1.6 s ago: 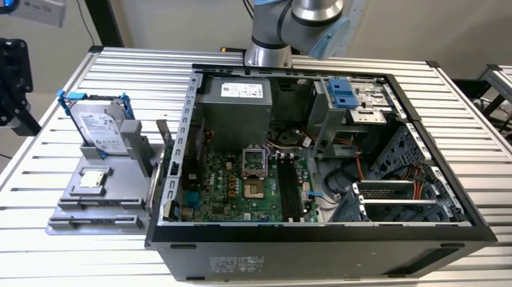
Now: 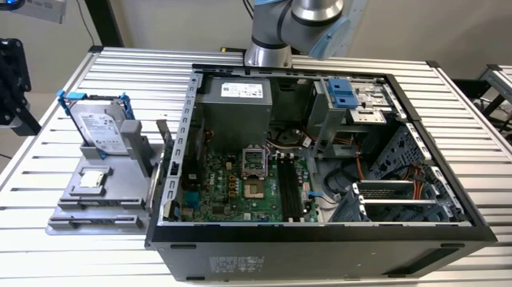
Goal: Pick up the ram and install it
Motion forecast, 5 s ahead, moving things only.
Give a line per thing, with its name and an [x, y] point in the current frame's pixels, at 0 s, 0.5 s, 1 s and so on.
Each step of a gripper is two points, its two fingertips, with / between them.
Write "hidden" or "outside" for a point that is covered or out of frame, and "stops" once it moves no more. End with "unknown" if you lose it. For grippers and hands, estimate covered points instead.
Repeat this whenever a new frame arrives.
gripper: [35, 111]/[18, 143] [37, 99]/[10, 151] [37, 99]/[10, 151] [38, 99]/[10, 151] [40, 100]/[10, 152] [41, 101]/[11, 153] [42, 103]/[12, 155] [45, 106]/[15, 158] [47, 109]/[18, 161] [50, 113]/[21, 164] [51, 117]/[24, 168]

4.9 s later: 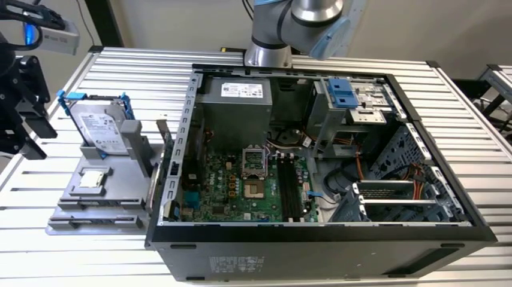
gripper: [51, 116]/[23, 167] [52, 120]/[25, 172] [53, 126]/[25, 179] [54, 130]/[27, 183] [57, 133]/[30, 186] [58, 138]/[32, 191] [59, 141]/[34, 194] [61, 144]/[36, 197] [64, 148]/[40, 200] [66, 151]/[43, 203] [67, 153]/[45, 205]

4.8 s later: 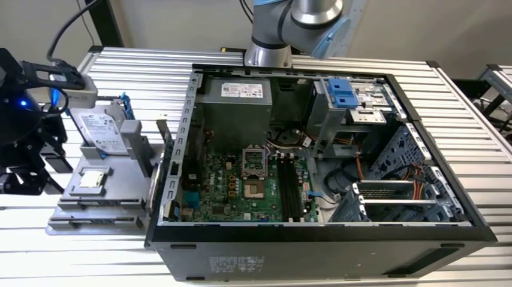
gripper: [67, 152]/[44, 204] [68, 154]/[46, 206] [69, 157]/[47, 209] [70, 160]/[49, 212] [72, 162]/[51, 213] [74, 164]/[53, 216] [75, 167]/[55, 218] [77, 169]/[58, 220] [79, 172]/[60, 222] [81, 174]/[62, 224] [82, 177]/[64, 226]

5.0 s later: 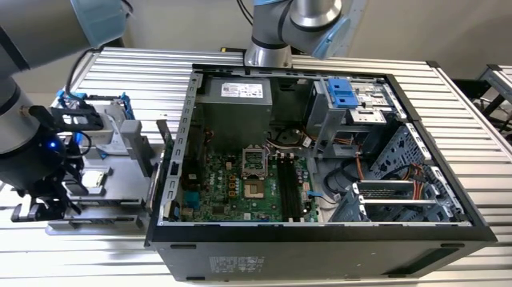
gripper: [82, 177]/[64, 226] [82, 180]/[64, 230] [84, 182]/[65, 232] [85, 184]/[67, 234] [86, 186]/[68, 235] [87, 187]/[70, 236] [88, 189]/[71, 238] [89, 190]/[73, 239] stops

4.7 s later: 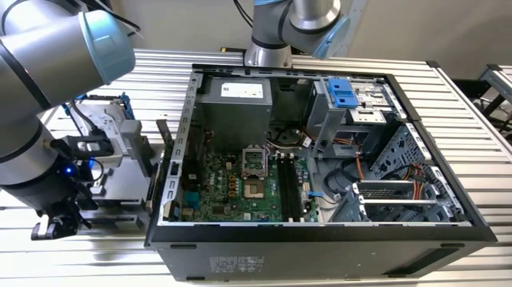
gripper: [92, 193]/[75, 241] [92, 194]/[75, 242] [92, 194]/[76, 242] [92, 194]/[76, 242] [91, 194]/[76, 242] [91, 194]/[76, 242] [87, 219]/[87, 219] stops

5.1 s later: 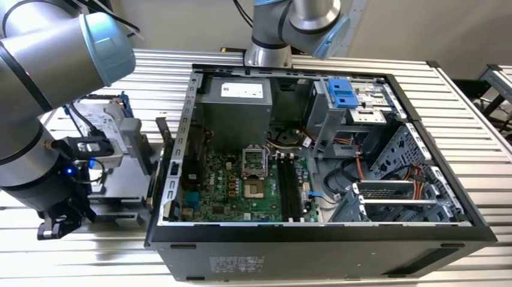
RAM stick: [94, 218] [94, 218] [93, 217] [92, 216] [91, 215] [90, 214] [90, 214] stops

